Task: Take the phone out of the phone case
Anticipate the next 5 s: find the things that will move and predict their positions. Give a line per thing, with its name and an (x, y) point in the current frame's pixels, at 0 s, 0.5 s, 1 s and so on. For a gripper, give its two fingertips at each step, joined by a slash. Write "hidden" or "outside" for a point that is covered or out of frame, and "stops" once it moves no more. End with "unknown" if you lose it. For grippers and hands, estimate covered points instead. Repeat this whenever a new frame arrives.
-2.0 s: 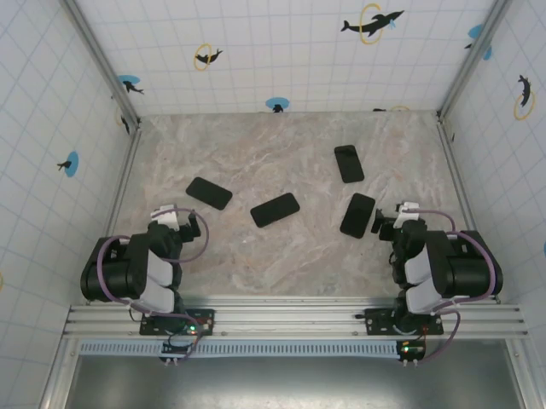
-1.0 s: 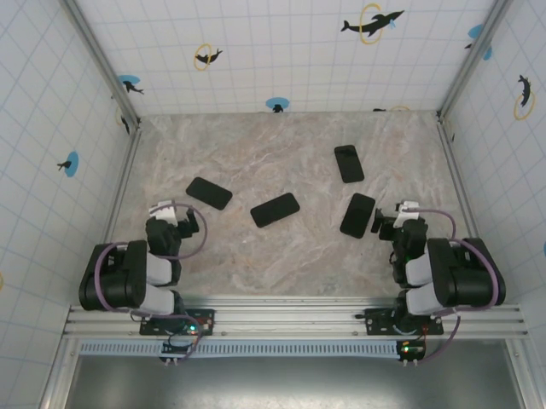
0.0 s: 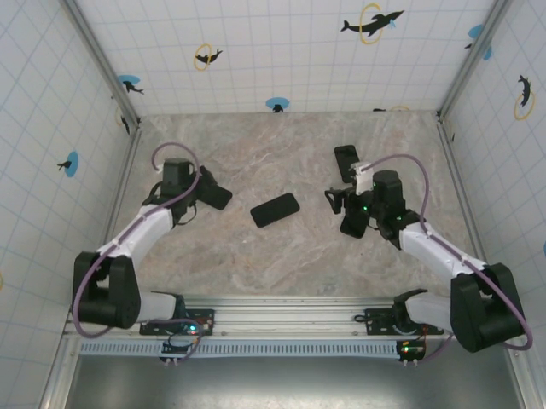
black smartphone with light edges: (209, 193) (209, 193) (209, 193) (209, 193) (208, 195) (209, 199) (233, 187) (259, 184) (264, 183) (269, 175) (275, 160)
black phone case with camera holes: (209, 193) (209, 193) (209, 193) (209, 193) (208, 195) (209, 199) (233, 187) (259, 184) (264, 183) (269, 175) (275, 160)
robot's left gripper: (187, 192)/(209, 174) (195, 200)/(213, 178) (202, 203)/(218, 182) (202, 202)/(218, 182) (201, 205)/(215, 188) (202, 207)/(216, 192) (223, 192)/(241, 177) (249, 190)/(269, 178) (254, 190)/(274, 179) (252, 183)/(277, 169) (251, 159)/(267, 145)
robot's right gripper: (326, 192)/(351, 184) (308, 197)/(331, 186) (302, 200)/(324, 189) (297, 201)/(316, 191) (295, 195)/(312, 187) (294, 197)/(309, 193) (275, 202)/(289, 202) (268, 196)/(277, 198) (270, 193)/(272, 194) (274, 188)/(275, 189) (282, 170)/(282, 171)

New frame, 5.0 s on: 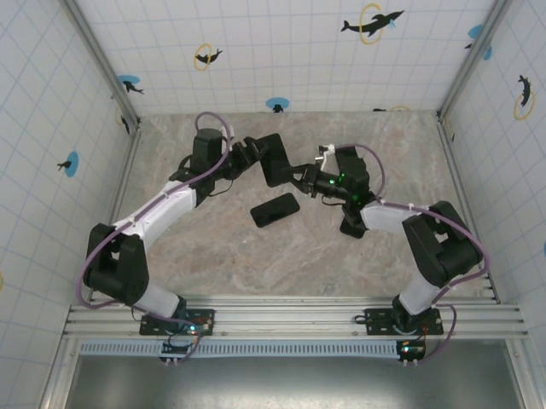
black smartphone with light edges: (275, 160) (275, 156) (275, 152) (276, 148) (278, 146) (281, 143) (282, 142) (283, 144) (283, 146) (283, 145) (285, 153)
black phone case with camera holes: (275, 160) (275, 156) (275, 152) (276, 148) (278, 146) (281, 143) (282, 142) (283, 144) (283, 146) (283, 145) (285, 153)
robot's left gripper: (250, 160)/(267, 146) (265, 143)/(271, 137) (269, 136)/(270, 134) (269, 131)/(269, 129) (266, 129)/(267, 127) (271, 130)/(271, 128) (272, 129)/(272, 128) (272, 128)/(272, 126) (273, 133)/(273, 131) (276, 124)/(277, 123) (283, 135)/(284, 135)
robot's right gripper: (282, 170)/(282, 171) (282, 167)/(282, 168) (284, 162)/(283, 164) (289, 156)/(287, 162) (283, 167)/(284, 170) (282, 167)/(283, 168) (284, 167)/(284, 167) (282, 172)/(283, 172) (285, 175)/(287, 174) (304, 182)/(308, 178) (298, 195)/(300, 185)

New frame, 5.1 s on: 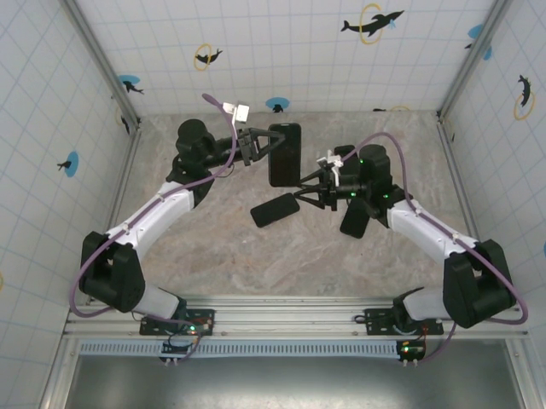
black smartphone with light edges: (285, 155) (285, 158) (284, 160) (285, 161) (287, 161) (290, 162) (289, 154) (290, 152) (292, 152) (295, 149) (299, 140)
black phone case with camera holes: (285, 155) (285, 158) (284, 160) (285, 161) (287, 161) (290, 162) (289, 154) (290, 152) (292, 152) (295, 149) (299, 140)
robot's left gripper: (284, 136)/(284, 137) (284, 140)/(285, 140) (284, 141)/(285, 142) (284, 143)/(285, 143) (289, 144)/(290, 145) (290, 144)/(291, 144) (286, 134)/(286, 133) (283, 135)/(283, 133) (283, 142)/(284, 134) (282, 149)/(285, 134) (291, 167)/(294, 152)
robot's right gripper: (294, 194)/(296, 185) (289, 195)/(290, 189) (289, 193)/(289, 190) (288, 195)/(288, 192) (290, 189)/(290, 186) (292, 181)/(294, 172) (297, 170)/(299, 167) (300, 164)/(300, 166) (302, 161)/(302, 162) (304, 158)/(304, 158) (308, 148)/(308, 149)

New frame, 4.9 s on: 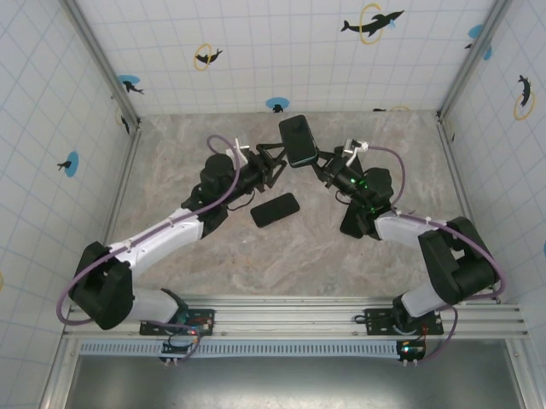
black smartphone with light edges: (299, 141) (300, 133) (297, 135) (298, 134) (300, 132) (299, 133) (303, 128) (297, 126) (268, 137) (227, 165) (210, 181)
black phone case with camera holes: (299, 141) (300, 134) (297, 136) (298, 134) (300, 132) (299, 135) (303, 134) (311, 139) (306, 148) (291, 158) (276, 167)
robot's left gripper: (286, 162)/(289, 146) (301, 167)/(302, 153) (302, 160)/(302, 146) (301, 154)/(300, 143) (302, 147)/(302, 146) (303, 150)/(303, 148) (309, 145)/(309, 143) (307, 149)/(307, 147) (274, 150)/(274, 149) (225, 179)/(225, 178) (212, 196)/(213, 194)
robot's right gripper: (307, 149)/(307, 150) (308, 143)/(308, 144) (303, 146)/(303, 146) (304, 143)/(304, 143) (305, 143)/(305, 143) (306, 144)/(307, 144) (307, 145)/(308, 145) (311, 151)/(312, 151) (315, 158)/(315, 158) (296, 173)/(296, 174) (286, 178)/(286, 179)

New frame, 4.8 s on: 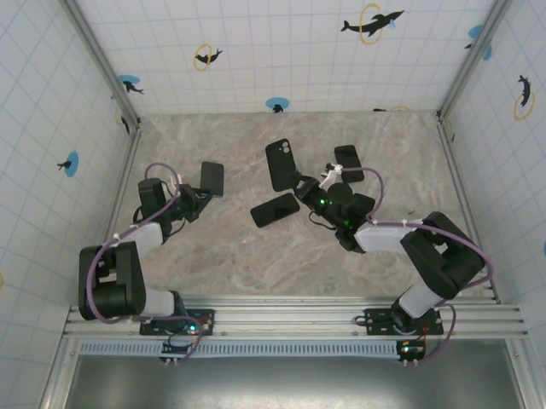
black phone case with camera holes: (282, 164) (266, 171) (254, 176) (246, 179) (238, 181) (234, 182) (232, 183) stops
robot's left gripper: (213, 192)/(214, 191) (210, 194)/(210, 193) (208, 195)/(209, 192) (204, 202)/(207, 194) (201, 200)/(205, 189) (200, 201)/(206, 189) (199, 201)/(206, 189) (192, 201)/(202, 189) (188, 205)/(199, 192) (202, 212)/(213, 199) (210, 198)/(221, 186)
robot's right gripper: (289, 175)/(290, 175) (274, 179)/(275, 180) (258, 184)/(258, 184) (247, 186)/(247, 187) (241, 187)/(241, 188) (236, 190)/(239, 192) (224, 185)/(234, 190) (223, 185)/(238, 189) (227, 185)/(244, 188) (247, 174)/(268, 175) (272, 190)/(294, 189)

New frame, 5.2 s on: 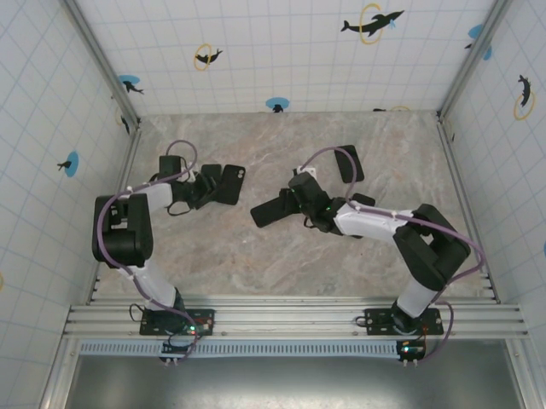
black smartphone in a case: (275, 210) (275, 210) (275, 210) (275, 210) (275, 210) (275, 210) (275, 210) (274, 210) (277, 205) (295, 187) (306, 189)
robot's left gripper: (213, 197)/(224, 185) (218, 195)/(229, 183) (216, 194)/(228, 182) (233, 192)/(255, 188) (259, 197)/(276, 212) (267, 201)/(280, 220) (268, 202)/(281, 222) (270, 202)/(281, 219) (269, 201)/(286, 211) (288, 187)/(306, 187) (299, 190)/(318, 189)
robot's right gripper: (281, 193)/(303, 192) (291, 191)/(312, 191) (302, 190)/(324, 192) (314, 195)/(338, 197) (315, 205)/(339, 205) (319, 214)/(342, 213) (322, 213)/(345, 213) (323, 213)/(346, 213) (320, 215)/(338, 219) (306, 215)/(319, 218) (302, 202)/(309, 204)

